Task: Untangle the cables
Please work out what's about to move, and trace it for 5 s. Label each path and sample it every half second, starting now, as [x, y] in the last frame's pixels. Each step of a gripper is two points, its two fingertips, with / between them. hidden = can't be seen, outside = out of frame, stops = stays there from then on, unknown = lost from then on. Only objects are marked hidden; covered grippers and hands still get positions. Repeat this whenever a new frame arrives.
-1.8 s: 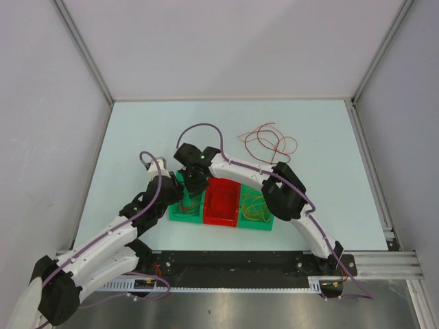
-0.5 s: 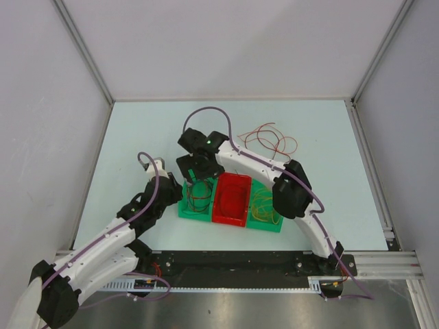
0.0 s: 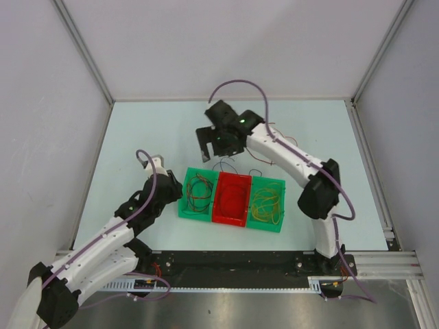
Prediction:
orange cable: [270, 142] [270, 142] [270, 142] [270, 142] [270, 142] [270, 142] [264, 140] [250, 136] [251, 128] [248, 122] [244, 129]
red cable: [267, 145] [267, 145] [267, 145] [267, 145] [267, 145] [267, 145] [263, 144] [254, 143] [248, 148] [244, 151] [244, 151]
robot's left gripper: [173, 186]/[180, 184] [161, 172]/[177, 170] [156, 177]/[172, 176] stops
robot's right gripper: [206, 159]/[229, 154] [241, 137]/[262, 138] [235, 134]/[252, 133] [235, 135]/[248, 134] [234, 135]/[245, 133] [238, 137]/[242, 136] [240, 135]/[240, 135] [235, 102]/[235, 102] [236, 81]/[236, 81] [240, 63]/[240, 63] [241, 74]/[241, 74]

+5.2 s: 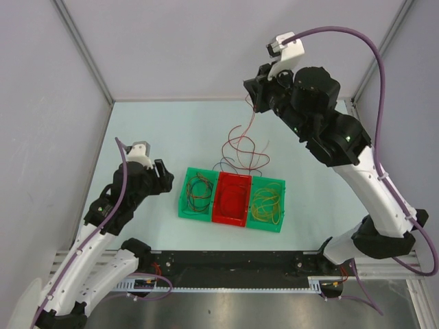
orange cable: [250, 135] [268, 140] [266, 160] [268, 175] [271, 189] [267, 198] [266, 203] [266, 206] stops
robot's right gripper: [247, 81]/[247, 81] [272, 98]/[272, 98] [268, 125]/[268, 125] [266, 134]/[266, 134] [278, 150]/[278, 150] [267, 167]/[267, 167] [271, 187]/[271, 187] [267, 192]/[267, 192] [261, 201]/[261, 201] [259, 194]/[266, 194] [262, 189]/[272, 188]

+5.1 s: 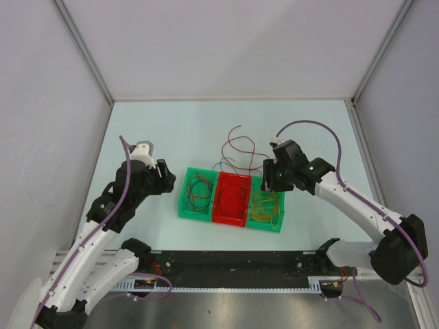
red cable: [244, 151] [244, 151] [244, 151] [244, 151] [244, 151] [244, 151] [244, 150] [242, 141] [237, 121] [236, 116] [236, 117]
robot's left gripper: [159, 177]/[174, 176] [159, 177]/[174, 176] [159, 177]/[174, 177] [160, 177]/[175, 177] [160, 177]/[175, 177] [160, 177]/[175, 177] [159, 177]/[174, 176] [159, 177]/[174, 176] [160, 176]/[175, 175] [195, 153]/[206, 152] [225, 148]/[235, 148]
robot's right gripper: [262, 189]/[272, 188] [256, 170]/[266, 170] [253, 151]/[262, 151] [248, 147]/[256, 147] [251, 149]/[258, 149] [251, 151]/[257, 151] [254, 149]/[254, 149] [250, 120]/[250, 120] [249, 100]/[249, 100] [256, 88]/[256, 88] [255, 90]/[255, 90]

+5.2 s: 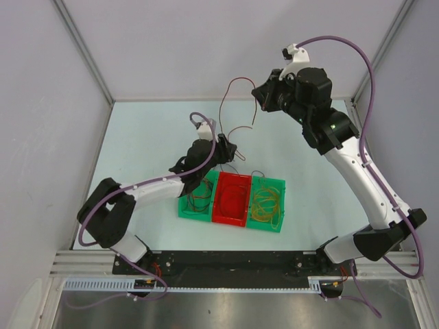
red cable: [236, 117] [234, 119] [231, 120] [228, 122] [216, 120] [208, 140] [214, 158] [218, 171] [232, 175] [235, 178] [235, 174]
robot's left gripper: [227, 146]/[236, 146] [233, 142]/[233, 142] [229, 102]/[229, 102] [210, 84]/[210, 84] [198, 83]/[198, 83] [186, 101]/[186, 101] [201, 134]/[201, 134] [214, 149]/[214, 149] [228, 151]/[228, 151] [231, 153]/[231, 153] [226, 147]/[226, 147]
robot's right gripper: [254, 91]/[254, 91] [255, 91]/[255, 91] [269, 96]/[269, 96] [250, 126]/[250, 126] [235, 155]/[239, 154] [250, 162]/[269, 159] [281, 154]/[303, 155] [282, 156]/[304, 158] [284, 158]/[306, 160] stops

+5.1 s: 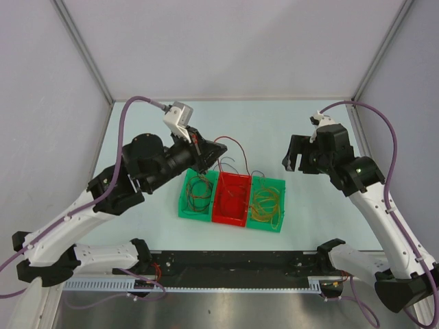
red cable: [235, 173] [236, 181] [237, 179] [240, 179] [242, 183] [244, 184] stops
robot's left gripper: [226, 147]/[226, 147] [226, 155]/[226, 155] [224, 158]/[224, 158] [224, 168]/[224, 168] [225, 180]/[225, 180] [230, 190]/[230, 190] [221, 195]/[232, 197] [222, 175]/[239, 179] [246, 172]/[257, 179] [251, 169]/[258, 174] [251, 172]/[257, 176]
robot's right gripper: [285, 161]/[307, 163] [285, 161]/[307, 163] [285, 162]/[307, 163] [282, 160]/[302, 161] [273, 157]/[291, 158] [269, 156]/[286, 156] [267, 154]/[284, 155] [268, 155]/[284, 156] [271, 156]/[289, 157] [275, 158]/[292, 159] [275, 158]/[293, 159]

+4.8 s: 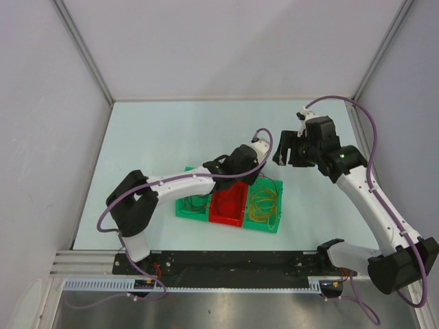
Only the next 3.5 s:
robot's left gripper: [251, 170]/[258, 174] [250, 170]/[258, 176] [249, 167]/[257, 172] [248, 171]/[255, 176] [249, 174]/[255, 179] [252, 175]/[253, 176] [247, 173]/[247, 173] [233, 166]/[233, 166]

